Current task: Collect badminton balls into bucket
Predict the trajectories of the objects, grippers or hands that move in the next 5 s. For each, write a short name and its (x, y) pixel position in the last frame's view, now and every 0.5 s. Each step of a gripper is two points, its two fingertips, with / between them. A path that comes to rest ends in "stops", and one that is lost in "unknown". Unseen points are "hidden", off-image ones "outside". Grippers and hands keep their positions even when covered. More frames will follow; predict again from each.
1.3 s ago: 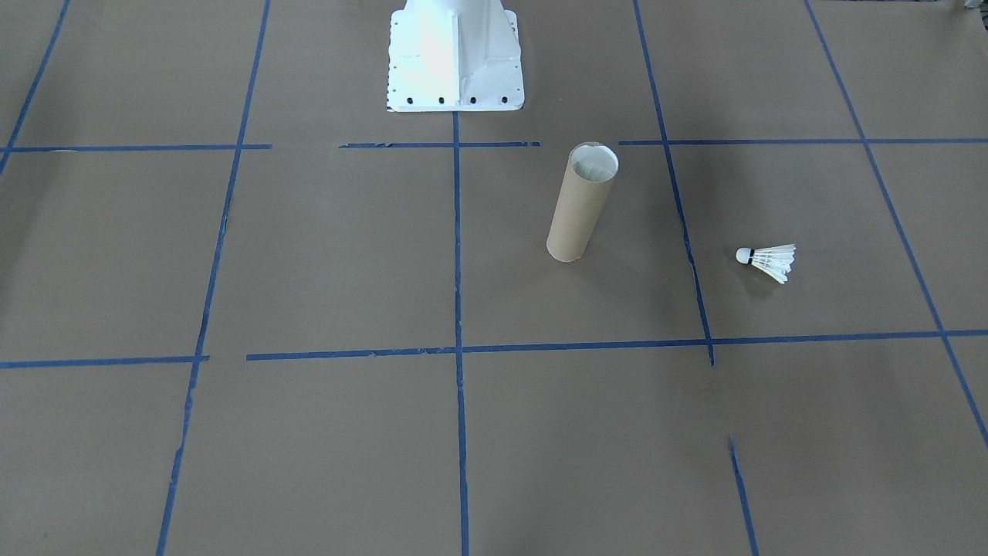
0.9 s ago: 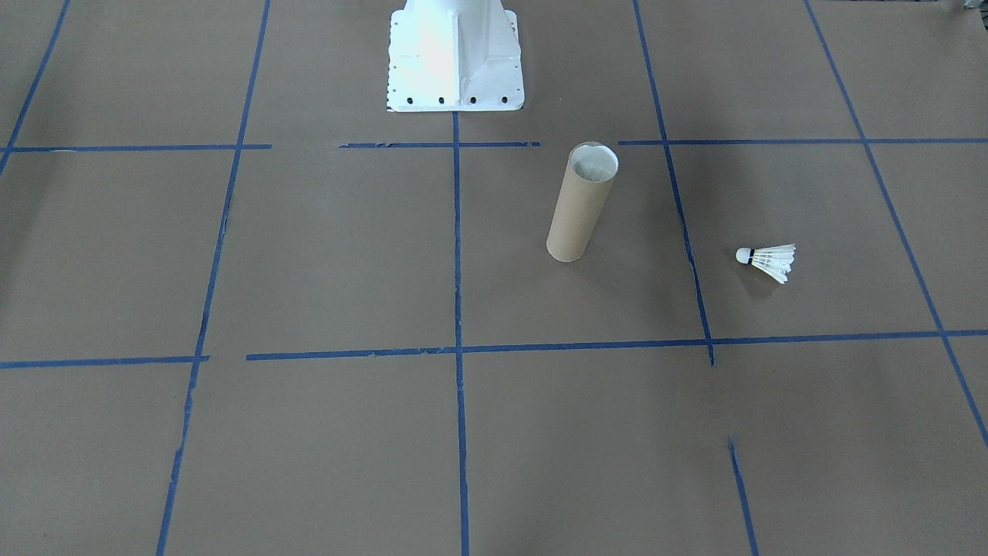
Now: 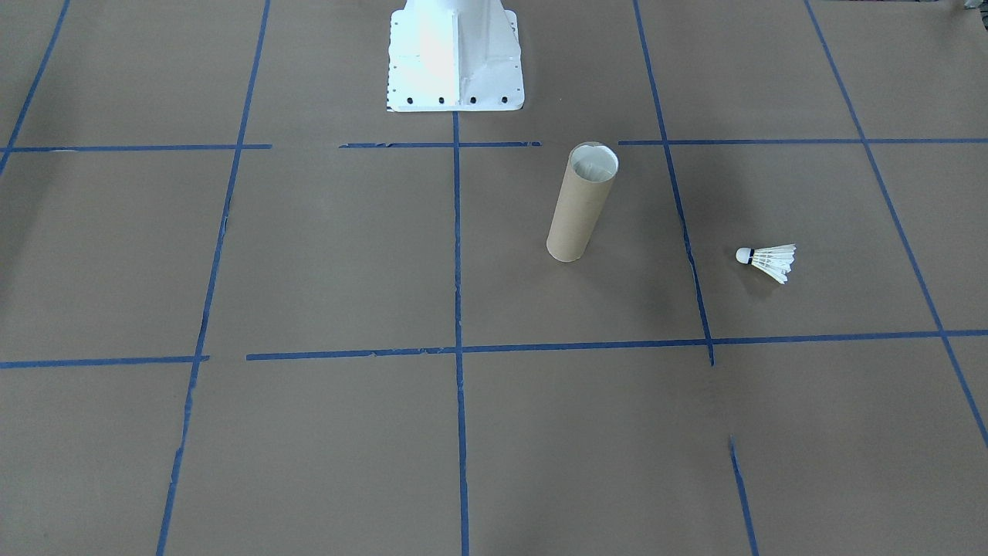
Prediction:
white feather shuttlecock: (769, 261) (769, 261) (769, 261) (769, 261) (769, 261) (769, 261) (768, 260) (767, 257) (766, 254) (755, 250) (738, 245)
black two-finger gripper: outside outside outside (863, 251)/(909, 278) (821, 246)/(862, 274) (785, 250)/(821, 275) (756, 253)/(786, 274) (756, 250)/(775, 263) (755, 247)/(764, 253) (745, 242)/(749, 245) (729, 237)/(733, 240)

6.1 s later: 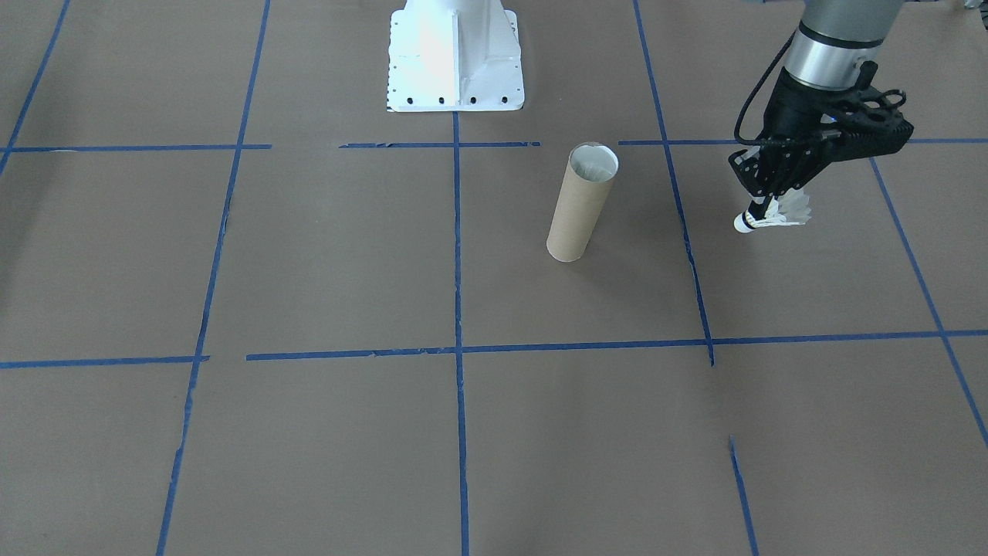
white feather shuttlecock: (775, 213) (716, 177) (656, 142) (617, 126) (607, 141) (597, 155) (593, 162) stops
black two-finger gripper: (752, 213)/(760, 216) (692, 185)/(700, 186) (633, 157)/(639, 156) (593, 146)/(605, 139) (583, 159)/(610, 142) (573, 171)/(614, 145) (591, 175)/(649, 150) (635, 171)/(713, 156) (658, 168)/(746, 159) outside outside

